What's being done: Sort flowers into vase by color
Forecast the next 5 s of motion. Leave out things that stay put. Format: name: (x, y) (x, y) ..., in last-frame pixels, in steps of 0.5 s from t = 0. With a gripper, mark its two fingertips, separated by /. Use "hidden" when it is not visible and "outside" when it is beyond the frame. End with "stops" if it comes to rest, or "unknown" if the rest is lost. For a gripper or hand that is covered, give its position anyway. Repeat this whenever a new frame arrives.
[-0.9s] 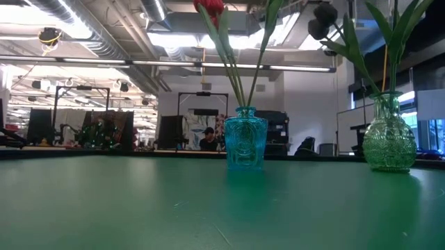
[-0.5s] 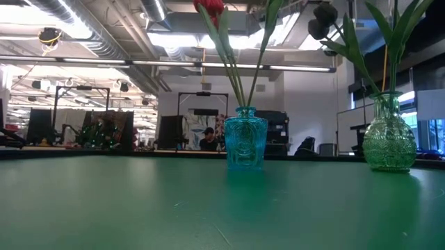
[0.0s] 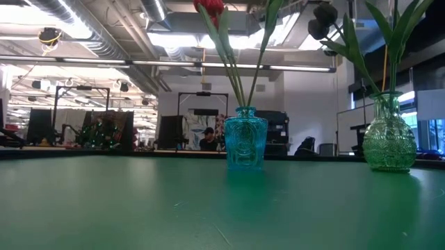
robot's left gripper: outside outside outside outside outside outside outside outside outside outside (179, 34)/(179, 33)

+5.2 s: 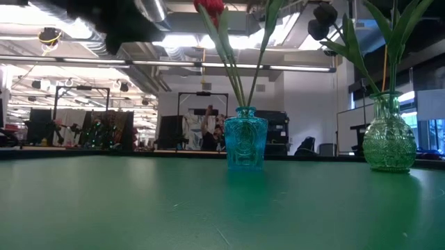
robot's left gripper: (164, 38)/(164, 37) (125, 44)/(125, 43) (108, 58)/(108, 57) (100, 48)/(99, 48) (109, 56)/(109, 56) (116, 73)/(115, 72) stops
robot's right gripper: (361, 2)/(361, 2) (352, 47)/(352, 47) (352, 88)/(352, 88) (346, 105)/(346, 106) (339, 112)/(339, 112) stops

